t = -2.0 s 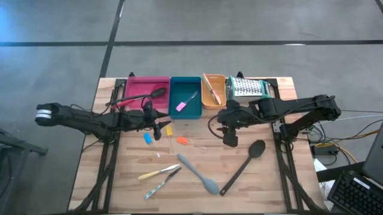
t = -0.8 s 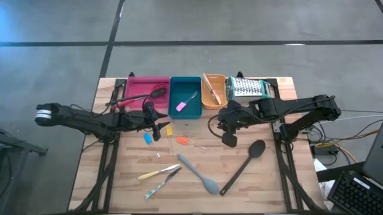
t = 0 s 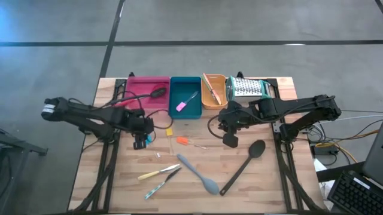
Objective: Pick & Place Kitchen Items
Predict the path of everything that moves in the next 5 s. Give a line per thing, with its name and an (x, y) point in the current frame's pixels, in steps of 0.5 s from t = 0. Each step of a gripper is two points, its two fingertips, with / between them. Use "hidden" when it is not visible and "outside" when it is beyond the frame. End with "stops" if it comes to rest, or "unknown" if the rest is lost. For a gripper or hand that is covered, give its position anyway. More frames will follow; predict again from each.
blue silicone brush: (152, 145) (152, 145) (152, 145) (152, 145) (152, 145) (152, 145) (151, 146) (152, 145) (154, 142) (161, 127) (175, 118)
robot's left gripper: (147, 129)/(147, 135) (147, 140)/(147, 146) (150, 141)/(149, 147) (149, 138)/(148, 143) (149, 137)/(148, 142) (149, 138)/(148, 142) (147, 138)/(146, 145) (147, 139)/(145, 145) (147, 140)/(146, 142) (153, 136)/(153, 137) (177, 121)/(177, 121)

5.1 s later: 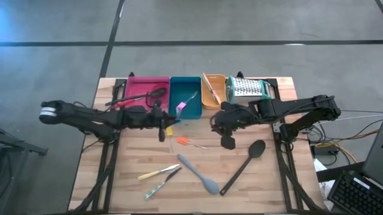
blue silicone brush: (178, 116) (184, 118) (193, 121) (201, 120) (202, 120) (204, 118) hidden hidden hidden (184, 86) (185, 94)
robot's left gripper: (180, 119)/(180, 120) (186, 120)/(186, 120) (198, 125)/(198, 126) (203, 122)/(203, 122) (207, 123)/(207, 123) (204, 121)/(204, 125) (179, 100)/(181, 108) (172, 98)/(175, 106) (170, 96)/(174, 104) stops
robot's right gripper: (212, 131)/(212, 129) (199, 125)/(199, 124) (198, 123)/(198, 119) (198, 124)/(198, 118) (198, 122)/(198, 119) (199, 119)/(199, 119) (205, 90)/(205, 90) (208, 80)/(208, 80) (190, 82)/(190, 82) (183, 83)/(183, 83) (176, 92)/(176, 91)

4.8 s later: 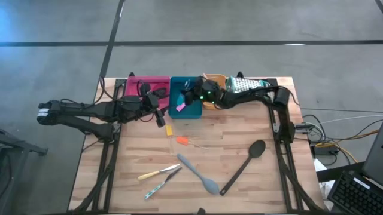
robot's left gripper: (170, 95)/(174, 103) (170, 95)/(173, 103) (170, 95)/(173, 103) (170, 95)/(173, 103) (170, 95)/(173, 103) (170, 95)/(173, 103) (169, 97)/(172, 105) (168, 98)/(171, 106) (170, 107)/(172, 115) (167, 116)/(167, 124) (162, 140)/(161, 148)
robot's right gripper: (180, 89)/(180, 89) (177, 90)/(178, 90) (177, 91)/(178, 91) (178, 94)/(181, 92) (181, 97)/(185, 94) (193, 95)/(195, 91) (207, 103)/(208, 100) (212, 112)/(212, 111) (224, 123)/(224, 123) (228, 136)/(228, 136) (228, 137)/(228, 137)

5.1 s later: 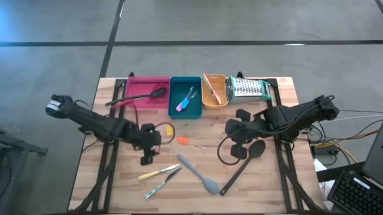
cream-handled knife: (159, 172) (159, 172) (159, 172) (159, 172) (158, 171) (154, 159) (159, 148) (171, 137) (186, 130) (196, 125) (199, 118)
robot's left gripper: (160, 145)/(159, 153) (148, 164)/(150, 171) (145, 170)/(147, 177) (144, 170)/(145, 177) (143, 170)/(144, 173) (141, 159)/(142, 162) (140, 147)/(140, 149) (155, 136)/(156, 139) (169, 127)/(169, 130) (179, 122)/(179, 125) (179, 122)/(179, 125)
robot's right gripper: (228, 137)/(228, 137) (226, 134)/(226, 134) (225, 134)/(225, 134) (224, 134)/(224, 134) (224, 134)/(225, 134) (225, 134)/(225, 134) (218, 135)/(218, 135) (202, 137)/(202, 134) (201, 136)/(202, 125) (201, 136)/(202, 125) (201, 130)/(202, 128)

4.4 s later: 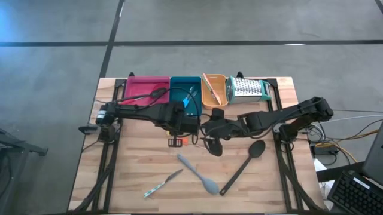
cream-handled knife: (195, 127) (198, 120) (201, 113) (205, 101) (209, 83) (209, 84) (206, 83) (203, 82) (206, 84) (208, 86) (211, 88)
robot's left gripper: (179, 123)/(179, 126) (179, 122)/(179, 125) (180, 116)/(179, 125) (171, 102)/(174, 113) (161, 100)/(167, 110) (162, 100)/(168, 110) (162, 100)/(168, 110) stops
robot's right gripper: (201, 138)/(202, 126) (201, 130)/(202, 127) (205, 127)/(205, 125) (212, 106)/(213, 104) (209, 88)/(210, 87) (211, 88)/(212, 87) (206, 83)/(207, 83) (201, 85)/(202, 85) (206, 87)/(207, 87) (207, 89)/(209, 89) (204, 90)/(210, 88)

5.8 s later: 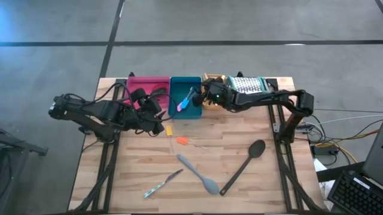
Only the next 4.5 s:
robot's left gripper: (159, 100)/(165, 110) (160, 104)/(165, 114) (160, 105)/(164, 115) (160, 112)/(162, 123) (159, 122)/(161, 132) (159, 118)/(162, 128) stops
robot's right gripper: (194, 87)/(200, 83) (197, 99)/(200, 93) (209, 122)/(211, 118) (212, 137)/(213, 135) (216, 138)/(216, 136) (234, 160)/(233, 159) (241, 169)/(240, 167) (244, 172)/(241, 166) (252, 164)/(247, 157) (248, 161)/(245, 156)

